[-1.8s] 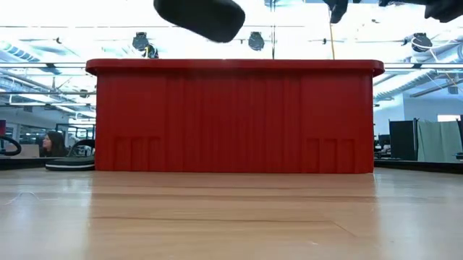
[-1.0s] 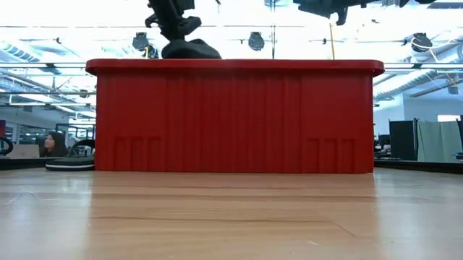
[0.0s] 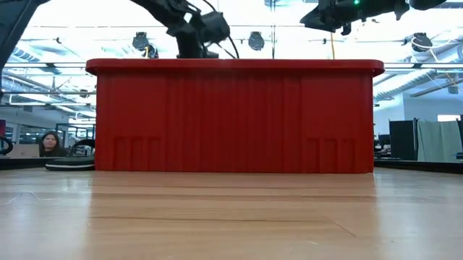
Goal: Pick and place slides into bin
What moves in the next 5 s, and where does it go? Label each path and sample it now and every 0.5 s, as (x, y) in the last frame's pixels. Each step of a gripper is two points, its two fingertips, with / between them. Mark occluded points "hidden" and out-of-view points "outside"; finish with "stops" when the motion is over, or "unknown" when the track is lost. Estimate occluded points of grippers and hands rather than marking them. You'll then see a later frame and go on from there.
robot's left gripper: (200, 97)/(200, 97) (200, 118)/(201, 118) (195, 115)/(195, 115) (198, 116)/(198, 117) (197, 118)/(198, 120) (197, 118)/(199, 122) (196, 115)/(200, 119) (194, 92)/(199, 95) (172, 60)/(178, 60) (153, 52)/(161, 51) (154, 52)/(162, 51)
robot's right gripper: (299, 19)/(304, 23) (299, 23)/(304, 26) (299, 23)/(304, 27) (299, 27)/(304, 30) (299, 27)/(304, 30) (299, 27)/(304, 30) (299, 26)/(304, 30) (299, 27)/(304, 30) (298, 25)/(301, 29) (298, 26)/(301, 29) (298, 30)/(301, 33)

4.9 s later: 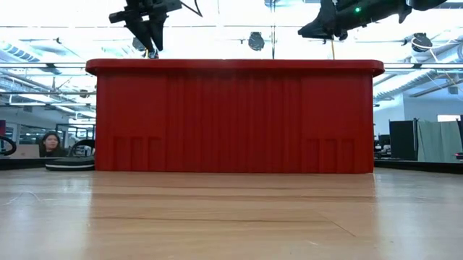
black slide sandal: hidden hidden hidden hidden hidden hidden hidden hidden hidden (206, 27) (205, 15)
robot's left gripper: (153, 52)/(161, 52) (159, 51)/(167, 50) (194, 76)/(196, 79) (195, 106)/(194, 109) (200, 112)/(198, 115) (200, 113)/(199, 118) (204, 112)/(204, 114) (205, 112)/(205, 112) (206, 67)/(206, 67) (206, 24)/(206, 24) (206, 23)/(206, 23)

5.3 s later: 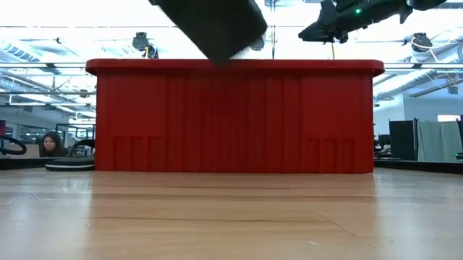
black slide sandal: (204, 7) (184, 54) (185, 80) (178, 93) (166, 123) (154, 153) (149, 165) stops
robot's left gripper: (201, 11)/(201, 11) (194, 62)/(194, 62) (200, 101)/(200, 101) (198, 103)/(199, 101) (190, 106)/(192, 103) (199, 49)/(202, 43) (186, 13)/(191, 8) (176, 18)/(181, 15) (175, 23)/(181, 20) stops
robot's right gripper: (298, 34)/(302, 36) (297, 32)/(300, 36) (297, 34)/(300, 37) (298, 38)/(300, 41) (297, 36)/(300, 40) (294, 30)/(296, 33) (280, 71)/(281, 71) (279, 88)/(281, 87) (290, 108)/(290, 108) (290, 117)/(287, 116) (285, 130)/(281, 127)

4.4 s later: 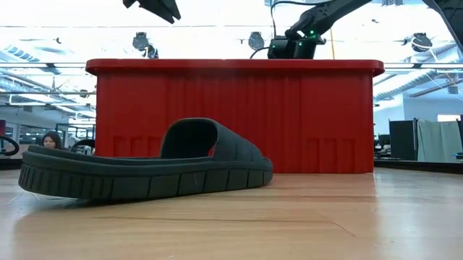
robot's right gripper: (290, 117)/(287, 115) (283, 125)/(280, 123) (288, 139)/(285, 136) (288, 144)/(285, 139) (287, 141)/(287, 141) (290, 111)/(290, 110) (261, 76)/(261, 76) (222, 84)/(222, 84) (210, 106)/(210, 106) (212, 107)/(212, 107) (208, 112)/(208, 112)

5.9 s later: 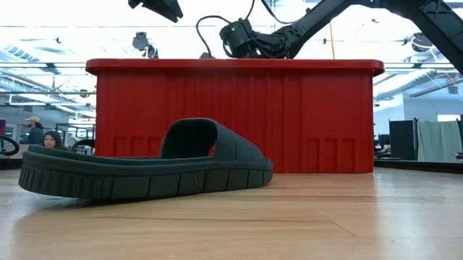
robot's right gripper: (193, 106)/(197, 99) (200, 107)/(204, 100) (207, 107)/(211, 101) (214, 107)/(214, 107) (212, 111)/(214, 109) (206, 114)/(212, 106) (202, 119)/(208, 110) (209, 111)/(217, 102) (206, 120)/(214, 112) (204, 124)/(211, 116) (202, 125)/(208, 117)

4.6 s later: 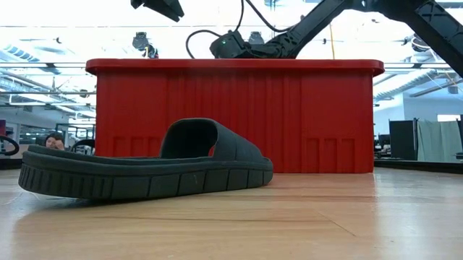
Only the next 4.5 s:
black slide sandal: (149, 165) (149, 165) (149, 165) (149, 165) (149, 165) (149, 165) (149, 165) (149, 165) (149, 165) (164, 164)
robot's left gripper: (180, 21)/(184, 18) (181, 21)/(184, 17) (181, 21)/(184, 17) (181, 21)/(184, 17) (180, 21)/(184, 18) (171, 18)/(173, 12) outside (156, 50)/(151, 45) (173, 100)/(168, 102) (182, 128)/(180, 133)
robot's right gripper: (204, 125)/(211, 117) (201, 124)/(207, 117) (202, 122)/(207, 114) (199, 109)/(204, 102) (215, 64)/(220, 59) (256, 26)/(257, 26) (289, 5)/(285, 9) outside outside outside

